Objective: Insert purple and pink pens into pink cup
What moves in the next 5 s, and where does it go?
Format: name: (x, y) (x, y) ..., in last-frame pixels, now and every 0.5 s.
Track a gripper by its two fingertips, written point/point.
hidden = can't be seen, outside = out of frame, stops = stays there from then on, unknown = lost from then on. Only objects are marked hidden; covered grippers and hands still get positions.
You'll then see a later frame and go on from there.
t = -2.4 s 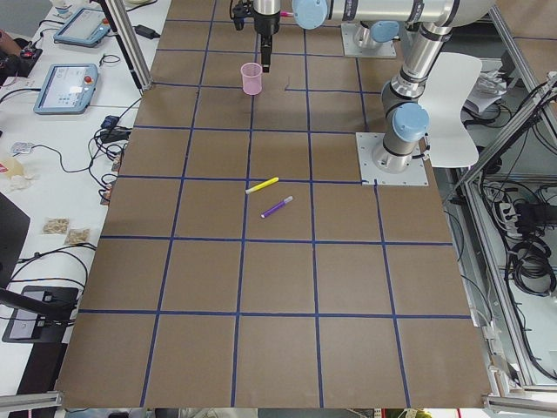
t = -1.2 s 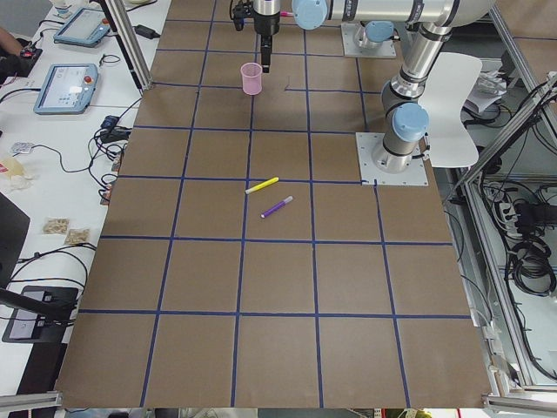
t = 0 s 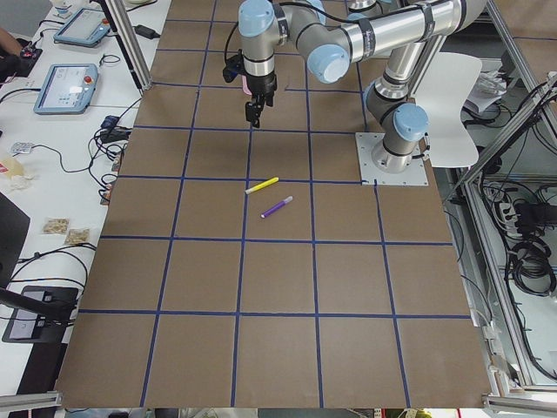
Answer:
purple pen: (277, 206) (277, 206) (277, 206) (277, 206) (277, 206) (277, 206) (276, 206) (271, 202) (267, 193) (263, 168) (259, 143)
pink pen: hidden hidden (281, 14) (278, 11) (274, 7) (266, 4) (251, 8) (244, 34) (238, 53) hidden hidden
right gripper: (257, 128)/(252, 120) (264, 153)/(250, 149) (271, 178)/(248, 178) (273, 194)/(252, 192) (274, 206)/(257, 201) (273, 215)/(262, 208) (269, 215)/(264, 211) (266, 213)/(261, 211) (263, 206)/(258, 205) (262, 181)/(257, 180) (261, 156)/(255, 156)
left gripper: outside outside (272, 15)/(272, 11) (269, 11)/(269, 8) (265, 7)/(266, 4) (262, 4)/(263, 2) outside outside (232, 46)/(235, 42) (236, 51)/(240, 45) (240, 56)/(245, 47)

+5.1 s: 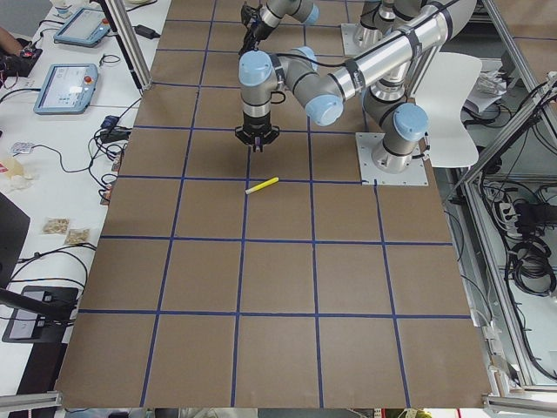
purple pen: (259, 138) (260, 98) (261, 69) (259, 59) (255, 60) (253, 65) (254, 69) (254, 74) (252, 80) stops
right gripper: (260, 151)/(255, 151) (263, 110)/(258, 110) (265, 79)/(260, 79) (264, 65)/(259, 64) (263, 61)/(257, 59) (262, 62)/(257, 59) (263, 64)/(258, 61) (265, 64)/(258, 59) (265, 63)/(253, 52) (257, 55)/(244, 47) (249, 48)/(235, 42)
left gripper: (241, 57)/(246, 48) (234, 31)/(237, 24) (229, 15)/(231, 8) outside outside outside outside outside outside outside outside

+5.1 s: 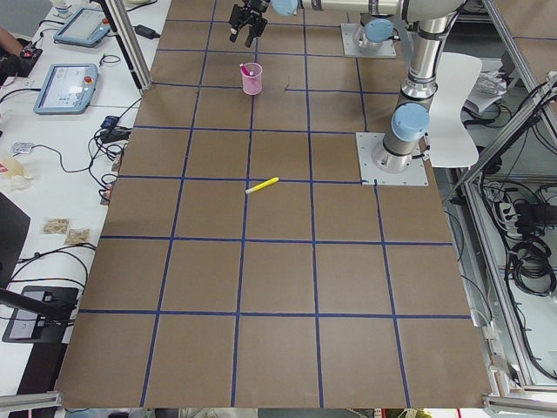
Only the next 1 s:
right gripper: (247, 46)/(232, 41) (256, 59)/(247, 53) (265, 73)/(262, 65)

